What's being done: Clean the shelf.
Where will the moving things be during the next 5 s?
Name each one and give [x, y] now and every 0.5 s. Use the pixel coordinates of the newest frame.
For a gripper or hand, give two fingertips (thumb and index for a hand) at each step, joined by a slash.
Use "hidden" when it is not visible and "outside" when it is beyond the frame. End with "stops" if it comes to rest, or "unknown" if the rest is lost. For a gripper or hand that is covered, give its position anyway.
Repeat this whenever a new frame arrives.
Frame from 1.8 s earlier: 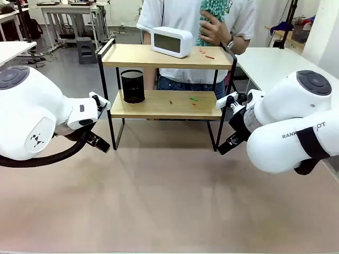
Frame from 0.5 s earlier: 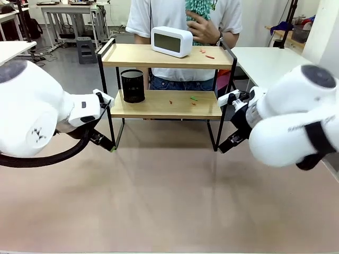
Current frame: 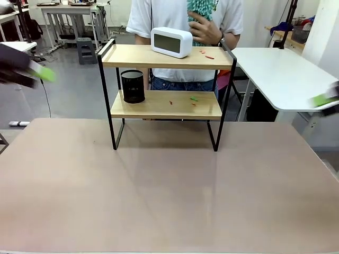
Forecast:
teal chenille duster: [200, 3] [206, 3] [236, 24] [260, 48] [259, 71] [256, 71] [253, 71] [253, 71] [255, 71] [255, 71] [258, 72]
hand on the right: [204, 16]/[188, 12] [209, 17]/[191, 13] [231, 35]/[217, 38] [249, 52]/[238, 62] [251, 57]/[245, 78] [249, 57]/[243, 78] [246, 57]/[241, 79] [246, 57]/[241, 79] [247, 56]/[242, 79] [247, 57]/[242, 79] [248, 69]/[241, 88]
robot's left gripper: [66, 86]/[50, 89] outside outside outside stops
robot's right gripper: [308, 115]/[298, 105] outside outside outside outside [323, 80]/[324, 42] [269, 92]/[262, 62] [269, 93]/[262, 64] [264, 77]/[264, 77] [263, 74]/[263, 74] [262, 78]/[262, 74]

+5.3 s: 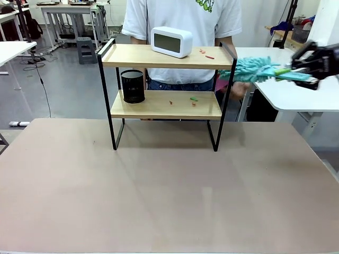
teal chenille duster: [263, 71] [315, 132] [326, 151] [327, 150] [327, 150] [323, 151] [318, 153] [282, 147] [278, 133] [250, 113] [229, 100]
black mesh pen holder: [133, 86] [133, 86] [133, 86] [133, 86] [133, 86] [144, 57] [156, 12] [159, 16] [164, 11] [180, 7] [188, 6]
hand on the left: [147, 115]/[145, 122] [144, 115]/[141, 121] [142, 111]/[139, 119] [149, 88]/[135, 93] [149, 84]/[116, 75] [154, 54]/[133, 50] [162, 11]/[150, 5] [164, 13]/[154, 8] [169, 8]/[160, 4] [184, 5]/[178, 1] [191, 3]/[186, 0]
hand on the right: [250, 86]/[239, 99] [215, 108]/[215, 118] [206, 113]/[208, 122] [206, 113]/[208, 122] [202, 113]/[200, 121] [201, 113]/[199, 121] [201, 113]/[200, 121] [203, 113]/[202, 121] [207, 113]/[207, 121] [214, 112]/[213, 120] [218, 112]/[216, 120]
robot's right gripper: [269, 78]/[268, 74] outside outside outside outside outside outside outside [335, 164]/[334, 165] [278, 130]/[276, 131] [252, 119]/[249, 119]

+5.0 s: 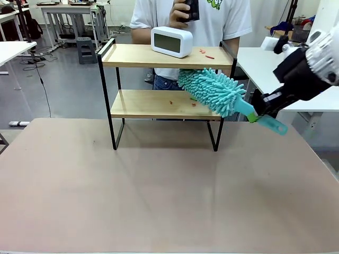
teal chenille duster: [229, 100] [224, 99] [217, 103] [206, 109] [196, 115] [193, 137] [213, 139] [312, 133] [334, 135] stops
black mesh pen holder: [188, 6] [189, 7] [188, 8] [188, 9] [187, 10] [185, 11] [184, 13] [184, 15] [184, 16] [148, 77] [133, 86]
small red scrap: [171, 102] [171, 102] hidden hidden hidden [155, 163] stops
wide green scrap: [194, 99] [194, 99] hidden hidden hidden [153, 169] stops
small orange scrap: [194, 104] [194, 104] hidden hidden hidden [158, 165] stops
hand on the left: [191, 3]/[186, 0] [193, 3]/[187, 1] [193, 4]/[187, 2] [192, 5]/[186, 2] [192, 6]/[185, 3] [191, 8]/[183, 5] [189, 11]/[182, 8] [189, 12]/[181, 9] [189, 13]/[181, 10] [158, 72]/[140, 72] [157, 57]/[145, 64]
robot's right gripper: [252, 119]/[249, 119] [244, 118]/[241, 118] [237, 123]/[234, 123] [233, 127]/[229, 128] [218, 133]/[215, 134] [230, 149]/[229, 150] [249, 152]/[249, 152] outside outside outside outside

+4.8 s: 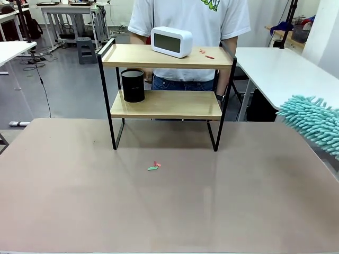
teal chenille duster: [332, 134] [332, 134] [334, 98] [329, 67] [299, 59] [279, 45] [261, 30] [243, 34] [226, 43] [209, 45] [196, 53]
white digital clock: [172, 42] [172, 42] [162, 20] [154, 3] [152, 4] [152, 4] [163, 2] [175, 1] [179, 0] stops
long red scrap: [210, 57] [210, 57] [210, 57] [210, 57] [210, 57] [210, 57] [210, 57] [210, 57] [202, 57] [190, 57] [168, 63]
bent orange scrap: [202, 51] [202, 51] [202, 51] [202, 51] [202, 51] [202, 51] [202, 51] [202, 51] [195, 51] [184, 51] hidden
hand on the left: [150, 79]/[135, 79] [168, 24]/[161, 41] [157, 13]/[162, 18] [147, 4]/[163, 0] [146, 5]/[161, 1] [146, 5]/[161, 0] [155, 3]/[171, 0] [167, 1]/[183, 0] [171, 0]/[188, 0] stops
hand on the right: [213, 111]/[211, 120] [212, 111]/[210, 120] [209, 112]/[207, 120] [206, 113]/[204, 121] [205, 113]/[203, 121] [205, 112]/[204, 121] [209, 111]/[207, 120] [213, 111]/[211, 120] stops
robot's right gripper: outside outside outside outside [297, 82]/[294, 81] [305, 80]/[302, 79] [278, 42]/[274, 42] [257, 51]/[253, 50] [242, 63]/[238, 63] [221, 62]/[217, 61] [213, 66]/[210, 66]

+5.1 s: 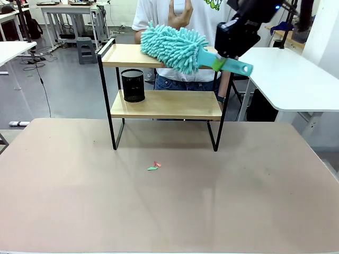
teal chenille duster: [193, 55] [212, 84] [236, 73] [296, 81] [329, 99] [329, 115] [329, 115] [322, 108] [303, 88] [286, 116] [278, 138]
white digital clock: [179, 1] [179, 1] [179, 1] [177, 1] [173, 13] [169, 33] [168, 39] [167, 42] stops
long red scrap: [164, 64] [165, 158] stops
thin green scrap: hidden [111, 167] [116, 171] stops
hand on the left: [172, 0]/[188, 0] [172, 0]/[188, 0] [171, 0]/[188, 0] [169, 0]/[186, 0] [168, 8]/[175, 8] [167, 22]/[159, 21] [174, 50]/[169, 53] [176, 70]/[172, 78] [170, 81]/[167, 89] [171, 104]/[167, 113] [167, 112]/[163, 121]
hand on the right: [215, 111]/[213, 120] [215, 111]/[213, 120] [215, 111]/[213, 120] [215, 111]/[212, 120] [215, 111]/[212, 120] [215, 111]/[212, 120] [215, 111]/[212, 120] [216, 111]/[214, 120] [219, 111]/[218, 120] [222, 110]/[220, 119] [222, 110]/[220, 119]
robot's left gripper: outside outside outside outside outside outside outside outside [17, 47]/[25, 66] [70, 63]/[78, 74] [83, 90]/[91, 97]
robot's right gripper: [215, 69]/[212, 68] [248, 88]/[247, 87] [265, 90]/[266, 88] outside outside outside outside outside outside outside outside

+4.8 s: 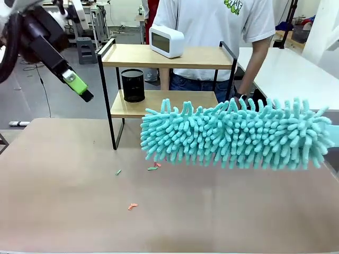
teal chenille duster: [283, 135] [270, 142] [226, 130] [203, 121] [200, 117] [199, 116] [200, 117] [201, 119] [200, 120] [192, 117] [162, 77]
hand on the left: [170, 113]/[167, 121] [162, 112]/[158, 120] [153, 112]/[150, 120] [150, 112]/[147, 120] [151, 112]/[149, 120] stops
hand on the right: [226, 108]/[224, 119] [217, 111]/[215, 120] stops
robot's left gripper: [82, 89]/[90, 96] [96, 90]/[102, 96] [135, 102]/[141, 106] [136, 107]/[148, 112] [133, 115]/[150, 120] [141, 124]/[149, 126] [141, 128]/[145, 129] [143, 129]/[146, 129] [140, 132]/[143, 132] [135, 131]/[138, 131] [117, 108]/[120, 109]
robot's right gripper: outside outside [294, 138]/[298, 138] [272, 129]/[276, 128] [267, 125]/[270, 124] [266, 124]/[269, 123] [266, 124]/[269, 123] [262, 125]/[276, 119] [263, 119]/[285, 108] [279, 113]/[291, 90] [277, 148]/[279, 127]

